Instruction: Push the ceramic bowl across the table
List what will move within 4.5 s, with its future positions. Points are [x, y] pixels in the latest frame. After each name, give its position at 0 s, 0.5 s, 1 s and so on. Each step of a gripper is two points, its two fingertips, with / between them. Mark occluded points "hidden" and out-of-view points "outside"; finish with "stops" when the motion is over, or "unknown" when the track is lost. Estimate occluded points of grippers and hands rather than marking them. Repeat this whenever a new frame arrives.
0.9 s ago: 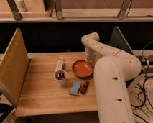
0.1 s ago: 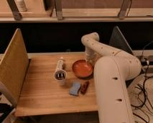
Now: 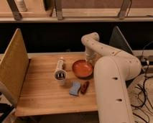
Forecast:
red-orange ceramic bowl: [83, 69] [83, 69] [83, 69] [83, 69] [83, 69] [83, 69] [83, 69] [82, 69] [74, 66] [69, 64]
clear plastic bottle with white label: [60, 66] [60, 66] [60, 66] [60, 66] [60, 66] [60, 66] [60, 66] [60, 66] [59, 66] [56, 66]
robot's right gripper: [87, 66]/[93, 65] [87, 66]/[93, 65] [89, 66]/[91, 66] [93, 63]/[94, 63] [102, 59]/[103, 59] [106, 68]/[107, 68] [102, 75]/[103, 74] [97, 78]/[97, 78] [88, 78]/[89, 78] [82, 76]/[82, 76]

